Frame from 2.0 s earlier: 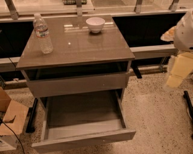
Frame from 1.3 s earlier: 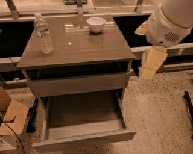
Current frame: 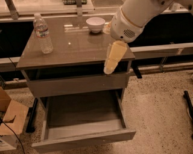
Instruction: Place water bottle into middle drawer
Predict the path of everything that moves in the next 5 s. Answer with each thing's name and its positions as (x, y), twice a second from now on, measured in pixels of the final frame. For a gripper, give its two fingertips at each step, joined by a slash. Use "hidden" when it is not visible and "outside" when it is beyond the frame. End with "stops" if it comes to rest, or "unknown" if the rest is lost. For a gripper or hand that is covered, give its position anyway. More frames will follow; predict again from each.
robot gripper: (108, 72)/(107, 63) (96, 69)/(96, 60) (83, 63)/(82, 55) (75, 58)/(75, 50) (73, 56)/(73, 48) (68, 55)/(68, 47) (60, 52)/(61, 45) (52, 51)/(53, 44) (47, 51)/(48, 43) (42, 45)/(42, 39) (40, 41)/(40, 35)

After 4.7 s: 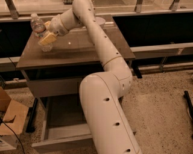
clear plastic water bottle: (41, 33) (42, 30) (46, 28) (56, 24) (65, 33) (74, 48) (79, 72) (82, 92) (82, 94) (84, 104) (84, 109)
robot gripper: (40, 44)/(40, 38) (40, 39)/(40, 34) (44, 36)/(45, 31) (54, 34)/(54, 29) (63, 43)/(62, 37) (72, 58)/(71, 51) (78, 82)/(77, 74) (79, 101)/(79, 94) (80, 103)/(79, 96) (83, 111)/(83, 105) (82, 115)/(82, 109)

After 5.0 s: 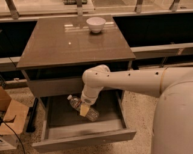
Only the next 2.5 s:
clear plastic water bottle: (84, 109) (84, 112) (84, 115) (83, 118) (82, 121) (81, 122)
robot gripper: (82, 115)/(82, 109) (82, 119)/(82, 113) (82, 122)/(82, 116) (81, 125)/(82, 120) (80, 127)/(80, 122) (79, 128)/(79, 123)

